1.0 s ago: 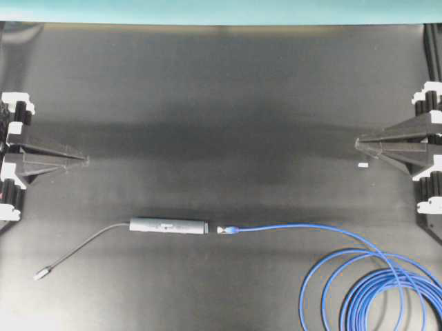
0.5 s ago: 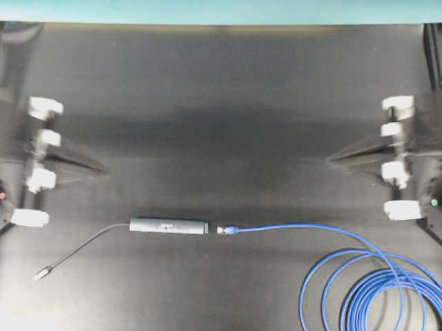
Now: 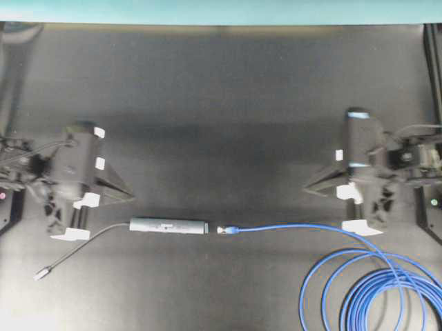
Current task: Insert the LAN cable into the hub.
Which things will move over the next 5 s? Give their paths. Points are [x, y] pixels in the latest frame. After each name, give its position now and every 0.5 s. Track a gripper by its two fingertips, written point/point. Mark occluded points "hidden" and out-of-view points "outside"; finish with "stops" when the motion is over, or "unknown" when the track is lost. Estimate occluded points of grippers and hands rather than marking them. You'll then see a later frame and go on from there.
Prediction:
grey USB hub: [166, 226] [166, 226] [166, 226] [166, 226] [166, 226] [165, 221] [157, 213] [152, 211] [153, 212] [158, 213] [166, 213]
robot's left gripper: [144, 193]/[143, 197] [153, 193]/[151, 209] [149, 187]/[143, 227] [158, 207]/[151, 244] [175, 210]/[170, 244] [184, 216]/[182, 231] [184, 201]/[183, 218] [177, 201]/[176, 217] [178, 203]/[177, 219] [184, 204]/[182, 222] [191, 205]/[189, 222]
robot's right gripper: [303, 188]/[302, 182] [287, 190]/[287, 184] [277, 192]/[277, 186] [276, 192]/[276, 187] [276, 193]/[277, 187] [279, 195]/[280, 190] [275, 210]/[276, 191] [248, 246]/[247, 208] [233, 244]/[232, 217] [234, 232]/[234, 223] [227, 226]/[228, 217]

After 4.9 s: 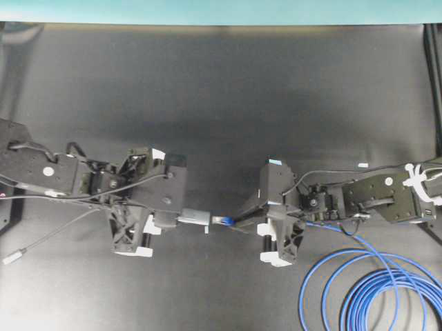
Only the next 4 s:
grey USB hub: [166, 213] [167, 213] [166, 211] [172, 212] [177, 213] [180, 215] [183, 215] [187, 216] [182, 214]
robot's left gripper: [191, 205]/[188, 223] [193, 205]/[190, 223] [191, 203]/[188, 220] [196, 201]/[193, 218] [202, 203]/[198, 220] [203, 207]/[198, 224] [206, 208]/[202, 225] [213, 210]/[209, 227] [210, 209]/[206, 225]

